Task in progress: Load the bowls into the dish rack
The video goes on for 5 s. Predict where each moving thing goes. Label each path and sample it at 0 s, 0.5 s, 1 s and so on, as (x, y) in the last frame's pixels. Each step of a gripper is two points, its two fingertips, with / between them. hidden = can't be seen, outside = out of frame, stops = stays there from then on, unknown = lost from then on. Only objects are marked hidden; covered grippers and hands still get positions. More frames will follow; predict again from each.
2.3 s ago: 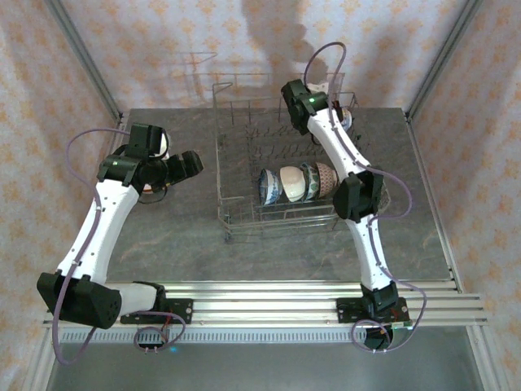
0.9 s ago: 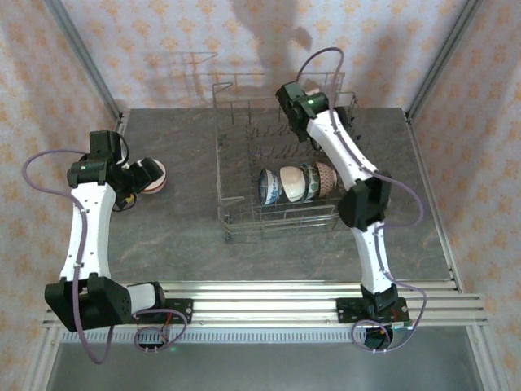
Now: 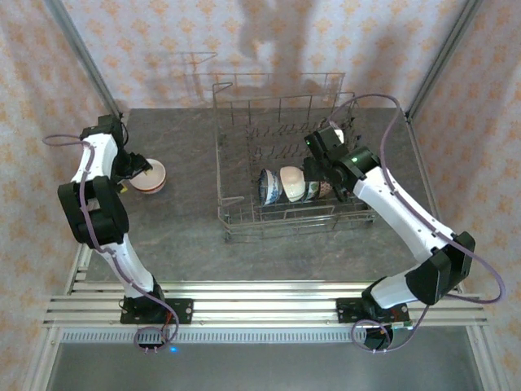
orange bowl with white inside: (150, 175) (150, 175) (150, 175) (154, 175) (157, 176) (164, 169) (178, 159) (193, 148) (215, 144) (228, 143) (233, 141)
robot's left gripper: (126, 188)/(145, 175) (131, 192)/(146, 181) (136, 189)/(144, 183) (140, 188)/(143, 185) (143, 188)/(144, 188) (150, 181)/(150, 181) (166, 171)/(166, 171) (186, 159)/(186, 159) (208, 154)/(208, 154) (215, 154)/(215, 154) (219, 153)/(219, 153)
robot's right gripper: (314, 169)/(341, 168) (310, 171)/(333, 170) (306, 170)/(328, 169) (306, 169)/(327, 169) (304, 169)/(324, 169) (303, 167)/(323, 166) (283, 159)/(304, 157) (254, 148)/(274, 145) (244, 146)/(263, 143) (247, 145)/(261, 143) (253, 144)/(257, 143)

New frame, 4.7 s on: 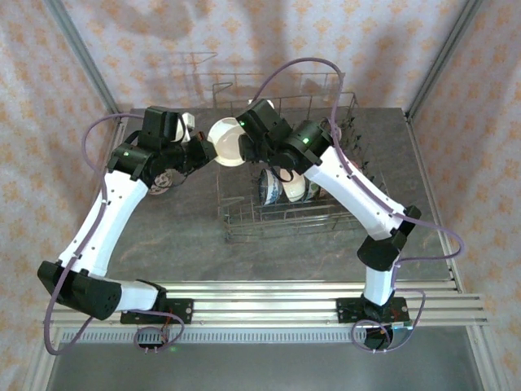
orange bowl with white inside: (230, 142) (234, 141) (242, 138) hidden (323, 116) (325, 116) (327, 116) (323, 124) (321, 124) (316, 128) (312, 131)
wire dish rack: (295, 163) (295, 163) (295, 163) (295, 163) (296, 162) (302, 162) (308, 161) stops
blue and white floral bowl: (270, 187) (270, 187) (270, 187) (270, 187) (271, 186) (277, 187) (282, 187) stops
plain cream bowl: (293, 183) (293, 183) (293, 183) (293, 183) (294, 183) (300, 182) (305, 182) stops
green leaf-patterned bowl: (309, 182) (309, 182) (309, 182) (309, 182) (310, 181) (317, 181) (322, 181) (322, 181) (322, 181) hidden hidden
brown lattice-patterned bowl: (326, 179) (326, 179) (326, 179) (326, 179) (327, 179) hidden hidden hidden hidden hidden (338, 178)
pink bowl with black floral inside: (350, 174) (350, 174) (350, 174) hidden hidden hidden (361, 173) stops
robot's left gripper: (216, 153)/(216, 153) (220, 153)/(220, 153) (218, 155)/(231, 148) (189, 154)/(208, 144) (198, 177)/(216, 168) (208, 176)/(224, 167) (218, 188)/(232, 181) (206, 187)/(223, 180) (203, 187)/(220, 180) (208, 188)/(225, 180) (208, 188)/(225, 180)
robot's right gripper: (247, 145)/(261, 143) (256, 142)/(257, 142) (263, 137)/(263, 137) (310, 112)/(310, 112) (321, 116)/(321, 116) (330, 118)/(330, 118) (334, 115)/(334, 115) (331, 120)/(331, 120) (326, 124)/(326, 124) (322, 125)/(322, 125) (309, 125)/(314, 123)

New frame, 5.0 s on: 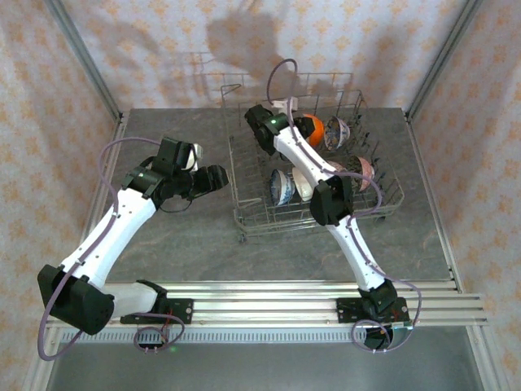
pink bowl with black floral inside: hidden hidden hidden (156, 180) (157, 180) (157, 179) (158, 179) (162, 178) (174, 162) (193, 143) (218, 129)
robot's left gripper: (207, 188)/(225, 180) (206, 188)/(224, 180) (188, 192)/(207, 183) (162, 195)/(183, 183) (141, 202)/(156, 184) (144, 202)/(156, 185) (146, 200)/(157, 187) (153, 195)/(156, 192) (157, 189)/(158, 188) (180, 158)/(181, 158) (208, 141)/(209, 140)
robot's right gripper: (309, 125)/(314, 123) (303, 129)/(312, 127) (299, 134)/(319, 128) (300, 124)/(328, 117) (312, 146)/(344, 140) (317, 147)/(350, 142) (317, 144)/(350, 139) (317, 145)/(350, 139) (306, 143)/(340, 137) (276, 140)/(308, 135) (251, 141)/(277, 137)

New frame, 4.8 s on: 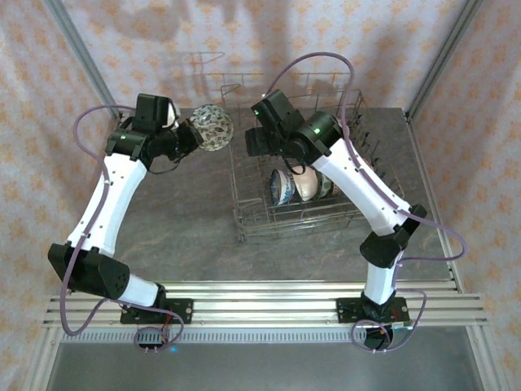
pink bowl with black floral inside: (211, 127) (232, 133) (237, 135) (243, 136) (252, 134) hidden hidden (301, 112) (302, 115) (305, 122) (308, 128)
wire dish rack: (308, 161) (308, 161) (308, 161) (308, 161) (308, 161) (308, 161) (309, 161) (310, 161) (312, 162) (315, 162) (318, 163)
blue and white floral bowl: (282, 187) (282, 187) (282, 187) (282, 187) (282, 187) (282, 187) (283, 188) (284, 188) (287, 189) (292, 191) (297, 192)
green leaf-patterned bowl: (322, 181) (322, 181) (322, 181) (322, 181) (322, 181) (322, 181) hidden hidden hidden hidden (335, 181)
brown lattice-patterned bowl: (338, 178) (338, 178) (338, 178) (338, 178) (338, 178) hidden hidden (339, 177) (342, 177) (346, 177) (351, 177)
pink bowl with black floral inside: (361, 173) (361, 173) (361, 173) (361, 173) (361, 173) (361, 173) (362, 172) (363, 172) (365, 172) (369, 171) (373, 170)
robot's left gripper: (200, 141)/(201, 140) (219, 144)/(220, 143) (223, 147)/(224, 146) (226, 148)/(230, 146) (214, 147)/(234, 137) (203, 166)/(221, 156) (198, 185)/(215, 178) (213, 202)/(229, 198) (228, 213)/(244, 210) (232, 216)/(249, 214) (208, 201)/(224, 195)
robot's right gripper: (255, 142)/(283, 137) (250, 137)/(270, 136) (255, 137)/(264, 136) (263, 136)/(263, 136) (281, 131)/(281, 131) (300, 122)/(300, 122) (307, 121)/(307, 121) (308, 115)/(308, 115) (311, 118)/(311, 118) (320, 122)/(320, 122) (315, 128)/(315, 128)

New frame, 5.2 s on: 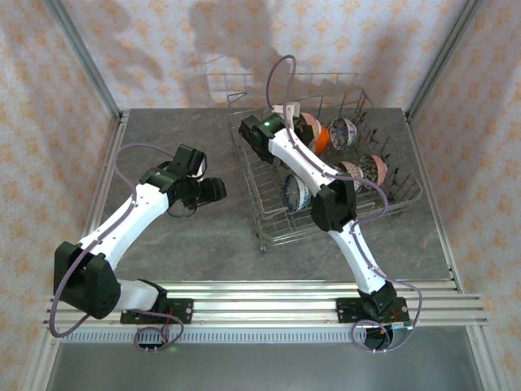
orange bowl with white inside: (319, 138) (318, 138) (318, 138) (318, 138) (318, 138) (318, 138) (317, 138) (315, 138) (313, 138) (310, 138) (308, 138)
pink bowl with black floral inside: (307, 129) (305, 129) (299, 127) (300, 124) (300, 120) (305, 124) (304, 131) (298, 134) (295, 136) (288, 141) (284, 145)
robot's left gripper: (206, 200)/(222, 194) (206, 201)/(222, 195) (208, 201)/(224, 195) (208, 201)/(225, 195) (209, 201)/(225, 195) (210, 203)/(226, 197) (212, 204)/(228, 198) (212, 205)/(229, 199) (216, 204)/(232, 198) (217, 204)/(234, 198) (218, 196)/(235, 190)
robot's right gripper: (313, 129)/(313, 129) (311, 128)/(311, 128) (305, 127)/(305, 127) (303, 125)/(303, 125) (306, 125)/(306, 125) (313, 134)/(313, 134) (312, 134)/(312, 134) (305, 136)/(306, 136) (300, 140)/(305, 139) (294, 143)/(305, 141) (283, 141)/(305, 137)

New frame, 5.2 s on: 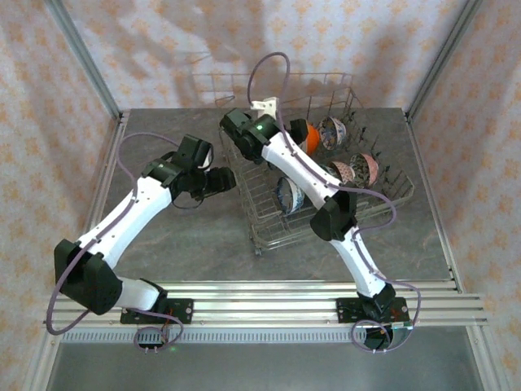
orange bowl with white inside: (308, 138) (308, 138) (308, 138) (307, 138) (293, 138) (291, 137) (289, 136) (289, 136) (285, 136) stops
pink bowl with black floral inside: (283, 145) (283, 145) (283, 145) (282, 144) (268, 139) (267, 138) (265, 137) (265, 137) (261, 136) stops
wire dish rack: (311, 164) (311, 164) (311, 164) (308, 162) (289, 160) (285, 159) (281, 159) (281, 159) (274, 158) (271, 158) (268, 159)
blue and white floral bowl: (290, 195) (290, 195) (290, 195) (287, 193) (260, 187) (257, 185) (254, 183) (254, 183) (248, 183) (246, 183) (243, 183)
plain cream bowl: hidden (313, 187) (313, 187) (310, 186) (282, 184) (279, 183) (276, 182) (276, 182) (270, 182) (267, 182) (264, 182)
green leaf-patterned bowl: (329, 182) (329, 182) (329, 182) (326, 182) (299, 183) (296, 182) (293, 182) (293, 182) (287, 182) (284, 182) (282, 182)
brown lattice-patterned bowl: (343, 178) (343, 178) (343, 178) (341, 178) (315, 181) (312, 180) (309, 180) (309, 180) (304, 180) (300, 181) (298, 182)
pink bowl with black floral inside: (364, 170) (364, 170) hidden (362, 170) (340, 178) (337, 179) (335, 179) (335, 179) (329, 179) (326, 181) (323, 182)
blue and yellow patterned bowl: (332, 133) hidden hidden hidden (321, 136) (319, 136) (318, 136) (318, 136) (314, 137) stops
robot's left gripper: (214, 190)/(232, 183) (225, 174)/(245, 170) (238, 177)/(248, 175) (235, 170)/(238, 169) (204, 157)/(205, 157) (198, 152)/(202, 152) (144, 133)/(179, 128) (131, 179)/(162, 172) (139, 189)/(169, 182) (149, 186)/(178, 181) (149, 184)/(178, 178)
robot's right gripper: (276, 130)/(303, 126) (312, 119)/(342, 115) (341, 143)/(372, 140) (353, 147)/(386, 147) (366, 148)/(400, 152) (371, 149)/(404, 154) (406, 168)/(435, 182) (369, 181)/(396, 191) (361, 175)/(388, 182) (355, 180)/(382, 186) (355, 180)/(382, 186)

